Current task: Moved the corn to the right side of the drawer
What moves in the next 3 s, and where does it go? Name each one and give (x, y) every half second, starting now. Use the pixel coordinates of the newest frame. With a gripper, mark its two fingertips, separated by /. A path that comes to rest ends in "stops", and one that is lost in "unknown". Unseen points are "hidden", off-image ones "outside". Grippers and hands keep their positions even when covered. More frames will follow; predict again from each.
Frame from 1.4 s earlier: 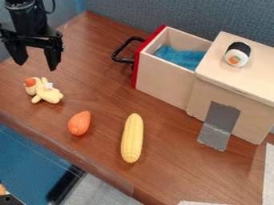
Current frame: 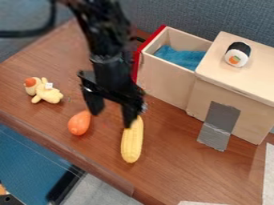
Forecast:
yellow toy corn: (132, 138) (131, 137) (130, 137) (108, 105) (77, 62) (60, 54) (48, 50)
black robot gripper: (95, 115)/(128, 128) (105, 132)/(133, 144) (114, 149)/(137, 160) (94, 119)/(118, 127) (62, 74)/(86, 80) (47, 65)/(68, 71) (35, 60)/(55, 67)

